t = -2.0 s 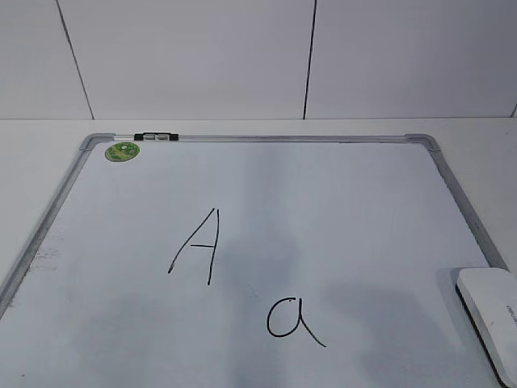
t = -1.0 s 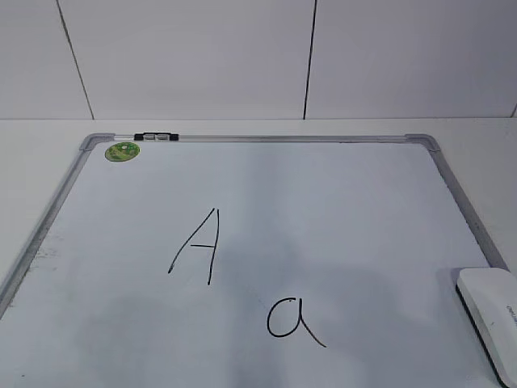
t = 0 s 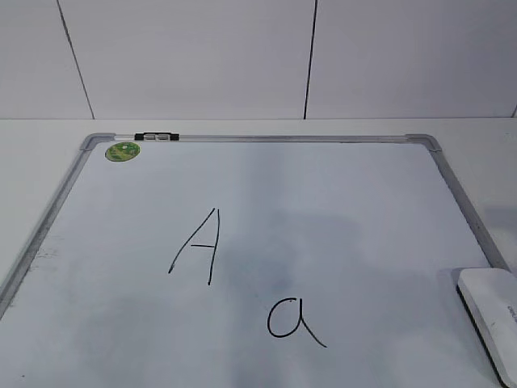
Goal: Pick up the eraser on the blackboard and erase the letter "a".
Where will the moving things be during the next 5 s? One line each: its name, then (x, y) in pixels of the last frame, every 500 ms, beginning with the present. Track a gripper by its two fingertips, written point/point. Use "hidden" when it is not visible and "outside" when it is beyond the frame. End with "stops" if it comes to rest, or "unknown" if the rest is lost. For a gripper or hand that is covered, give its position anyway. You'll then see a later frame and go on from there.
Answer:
robot's right gripper: outside outside outside (513, 353)/outside (491, 326)/outside (484, 326)/outside (482, 341)/outside (482, 346)/outside stops

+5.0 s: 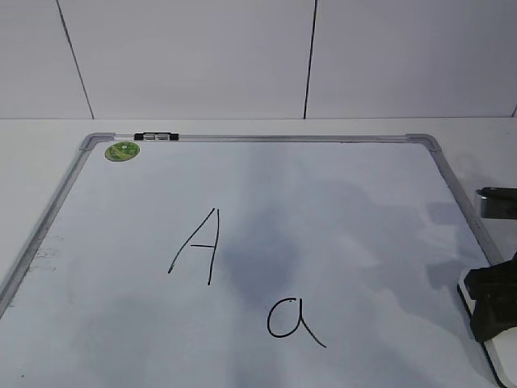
white board eraser: (504, 325) (483, 310) (461, 294) (439, 279) (422, 297) (434, 297) (432, 297) (430, 297) stops
robot's left gripper: outside outside outside outside outside outside outside (2, 181)/(25, 180) (31, 228)/(52, 227) (37, 249)/(57, 247) (40, 247)/(57, 246)
robot's right gripper: (485, 345)/outside (482, 319)/outside (443, 286)/(495, 282) (411, 283)/(459, 271) (391, 314)/(437, 292) (406, 316)/(451, 292) (404, 315)/(449, 291) (402, 315)/(448, 291) (401, 314)/(447, 290) stops

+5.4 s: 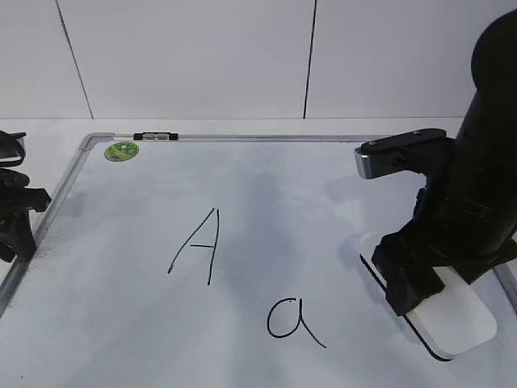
white board eraser: (428, 294) (428, 294) (428, 294) (407, 311) (381, 328) (360, 313) (347, 312) (345, 313) (324, 326) (318, 328) (330, 312)
robot's left gripper: (41, 248)/(57, 246) (46, 250)/(58, 249) (53, 250)/(54, 250) stops
robot's right gripper: (399, 311)/(444, 288) (399, 311)/(444, 288) (399, 311)/(444, 288) (386, 319)/(431, 296) (357, 356)/(398, 325) (335, 337)/(374, 309) (320, 331)/(359, 305) (320, 333)/(359, 307) (300, 355)/(337, 321) (286, 371)/(323, 332) (296, 355)/(333, 319)

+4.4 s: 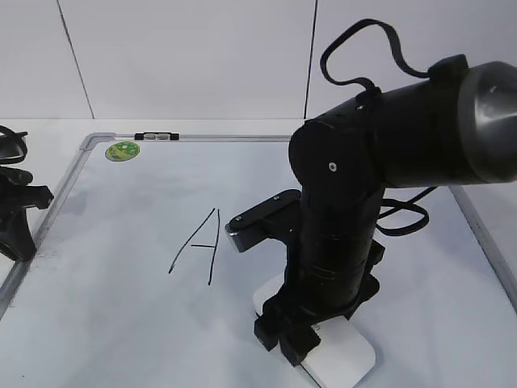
white board eraser: (314, 332) (327, 317) (340, 301) (361, 279) (416, 229) (457, 208) (457, 200) (457, 206) (461, 216) stops
robot's right gripper: (290, 366)/(327, 329) (291, 364)/(329, 326) (320, 326)/(359, 298) (325, 292)/(365, 265) (366, 229)/(411, 208) (430, 209)/(480, 199) (427, 199)/(475, 192) (444, 205)/(492, 204) (436, 225)/(481, 225) (434, 223)/(479, 222) (433, 222)/(478, 221)

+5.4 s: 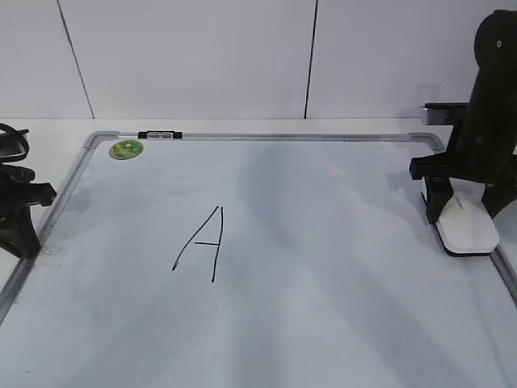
robot's left gripper: (59, 246)/(61, 245) (60, 245)/(61, 245) (60, 244)/(62, 244) (59, 244)/(64, 243) (48, 234)/(76, 230) (35, 167)/(64, 163) outside/(23, 97) outside outside outside outside
robot's right gripper: (433, 222)/(478, 221) (433, 222)/(478, 221) (432, 223)/(481, 221) (434, 222)/(483, 220) (437, 221)/(486, 220) (425, 188)/(473, 188) (436, 133)/(488, 136) (514, 19)/outside outside outside outside

